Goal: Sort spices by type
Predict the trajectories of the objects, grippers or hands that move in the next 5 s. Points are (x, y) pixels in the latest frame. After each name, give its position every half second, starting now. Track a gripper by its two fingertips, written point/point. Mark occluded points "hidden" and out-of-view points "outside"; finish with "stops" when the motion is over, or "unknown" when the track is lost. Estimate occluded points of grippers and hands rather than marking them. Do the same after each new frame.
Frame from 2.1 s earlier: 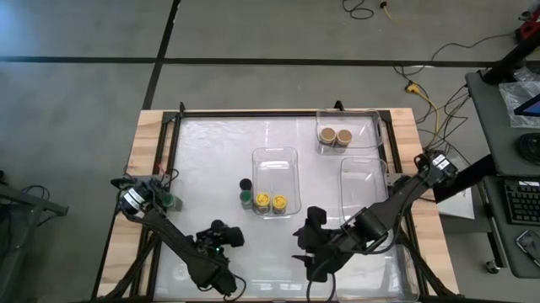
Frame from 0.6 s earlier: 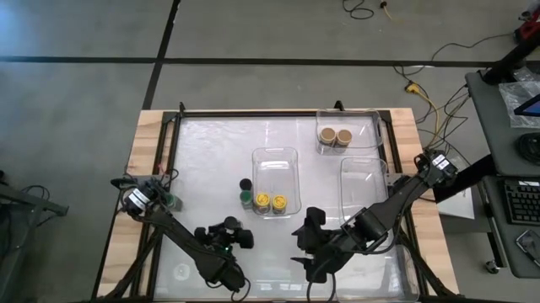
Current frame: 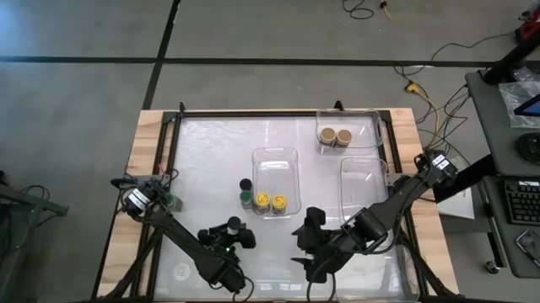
robot's left gripper: (245, 224)/(229, 224) (246, 222)/(229, 223) (241, 217)/(225, 222) (228, 212)/(216, 223) (191, 215)/(193, 234) (181, 231)/(191, 246) (187, 240)/(199, 254) (188, 245)/(200, 259) (189, 244)/(201, 258) (184, 237)/(196, 252) (194, 236)/(201, 255)
robot's right gripper: (291, 258)/(292, 236) (291, 258)/(292, 235) (286, 255)/(286, 230) (273, 245)/(270, 220) (247, 244)/(241, 221) (232, 236)/(224, 216) (234, 233)/(224, 215) (239, 231)/(230, 216) (237, 230)/(229, 217) (236, 230)/(229, 218) (234, 232)/(229, 222)

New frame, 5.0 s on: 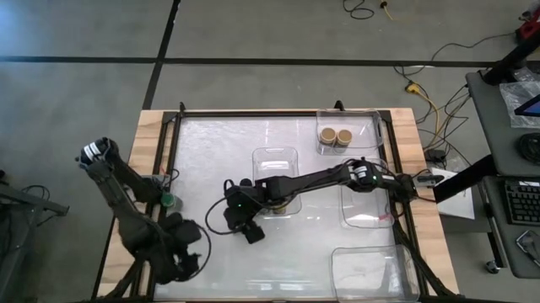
black-capped spice jar: hidden hidden hidden (354, 181) (355, 187) (357, 197) (359, 206) (356, 211) (352, 213) (351, 215) (352, 218)
robot's left gripper: (194, 236)/(201, 255) (200, 193)/(209, 212) (200, 184)/(209, 204) (202, 187)/(209, 207) (239, 215)/(236, 237) (241, 203)/(238, 225) (223, 192)/(219, 212) (226, 199)/(221, 219) (229, 209)/(227, 225) (232, 229)/(231, 244) (237, 232)/(236, 246)
robot's right gripper: (234, 232)/(229, 222) (247, 223)/(244, 212) (302, 205)/(305, 193) (343, 184)/(351, 175) (354, 173)/(362, 165) (355, 188)/(364, 182) (360, 205)/(369, 199) (355, 210)/(363, 204) (349, 212)/(357, 205) (348, 216)/(355, 208) (349, 218)/(356, 210)

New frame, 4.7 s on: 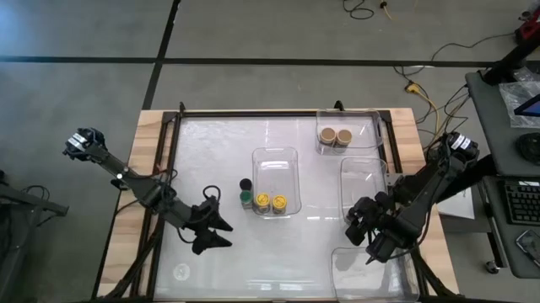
robot's left gripper: (233, 231)/(232, 245) (242, 225)/(242, 240) (243, 209)/(244, 230) (204, 192)/(212, 212) (178, 195)/(179, 217) (172, 190)/(171, 210) (167, 187)/(163, 207) (170, 192)/(167, 204) (182, 206)/(182, 217) (212, 240)/(214, 251) (241, 245)/(243, 256)
robot's right gripper: (348, 216)/(355, 208) (349, 218)/(356, 210) (347, 221)/(358, 212) (353, 215)/(367, 200) (344, 208)/(357, 192) (340, 209)/(352, 192) (340, 210)/(352, 194) (339, 210)/(351, 195) (333, 216)/(342, 201) (312, 220)/(320, 203) (326, 231)/(330, 211)

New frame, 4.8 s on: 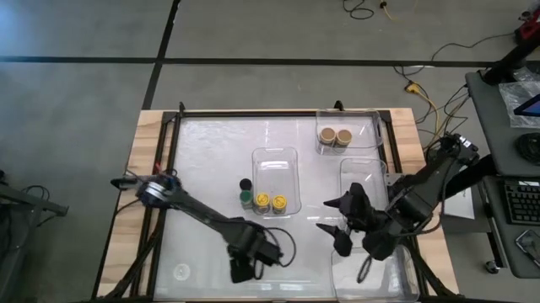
robot's left gripper: (234, 248)/(236, 260) (255, 249)/(258, 260) (254, 241)/(257, 252) (243, 235)/(246, 246) (245, 232)/(248, 246) (248, 228)/(252, 247) (224, 208)/(230, 228) (218, 204)/(222, 220) (216, 202)/(219, 219) (217, 198)/(220, 216) (218, 197)/(220, 215)
robot's right gripper: (316, 223)/(323, 204) (341, 249)/(343, 226) (342, 260)/(344, 237) (330, 253)/(335, 231) (320, 248)/(325, 226) (313, 252)/(315, 228) (292, 263)/(291, 238) (259, 259)/(259, 235) (252, 249)/(252, 227) (254, 249)/(251, 228) (254, 244)/(253, 233)

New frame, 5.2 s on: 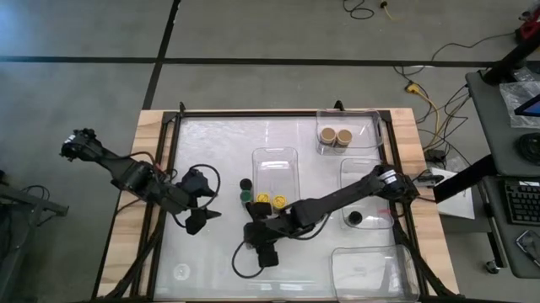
green-capped spice jar: hidden (310, 271) (359, 274) (354, 276) (350, 279) (346, 285) (346, 285) (345, 286) (347, 288) stops
robot's left gripper: (218, 197)/(221, 214) (223, 192)/(221, 213) (231, 188)/(228, 210) (233, 191)/(228, 212) (232, 191)/(228, 212) (232, 191)/(228, 212) (233, 191)/(228, 212) (233, 191)/(228, 212) (233, 193)/(229, 214) (229, 197)/(224, 215) (232, 195)/(235, 212)
robot's right gripper: (250, 246)/(249, 234) (307, 275)/(305, 260) (359, 282)/(360, 267) (347, 273)/(347, 260) (345, 278)/(345, 265) (346, 293)/(346, 280) (346, 294)/(346, 281) (346, 295)/(346, 282) (349, 298)/(348, 282) outside/(348, 283) (338, 288)/(338, 267)

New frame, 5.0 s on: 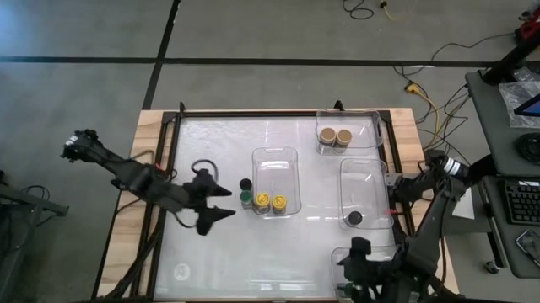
green-capped spice jar: (246, 199) (246, 199) (246, 199) (246, 199) (246, 199) (247, 200) (245, 214) (259, 243) (273, 254) (280, 252) (282, 251)
black-capped herb jar: (246, 188) (246, 188) (246, 187) (245, 185) (233, 180) (221, 172) (220, 173) (222, 179) stops
robot's left gripper: (232, 195)/(235, 212) (239, 199)/(243, 218) (237, 196)/(240, 214) (240, 191)/(243, 208) (247, 192)/(249, 209) (250, 193)/(253, 209) (246, 204)/(247, 214) (262, 238)/(263, 250) (278, 243)/(280, 255) (288, 241)/(289, 253) (289, 237)/(291, 251)
robot's right gripper: (338, 288)/(338, 267) (329, 271)/(330, 250) (326, 269)/(328, 249) (319, 260)/(322, 241) (317, 258)/(321, 239) (317, 258)/(321, 239) (314, 255)/(317, 236) (310, 258)/(310, 236) (316, 271)/(314, 247) (309, 278)/(309, 256) (310, 281)/(311, 258)

